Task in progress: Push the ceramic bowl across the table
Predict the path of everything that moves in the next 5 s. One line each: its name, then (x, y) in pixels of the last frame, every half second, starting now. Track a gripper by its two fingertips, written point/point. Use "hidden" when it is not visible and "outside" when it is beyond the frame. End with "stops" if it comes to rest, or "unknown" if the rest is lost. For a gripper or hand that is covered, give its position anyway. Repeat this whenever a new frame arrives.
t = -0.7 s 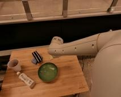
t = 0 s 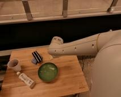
green ceramic bowl: (48, 72) (48, 72) (48, 72) (48, 72) (48, 72) (48, 72) (48, 72) (48, 72) (46, 73) (43, 73) (42, 74)
robot's right gripper: (51, 59)/(63, 54) (51, 59)/(63, 54) (51, 59)/(63, 54) (51, 59)/(63, 54) (55, 61)/(67, 56) (58, 65)/(69, 60) (60, 68)/(71, 63) (63, 69)/(74, 65) (59, 72)/(70, 66) (52, 74)/(63, 68) (47, 74)/(58, 67)

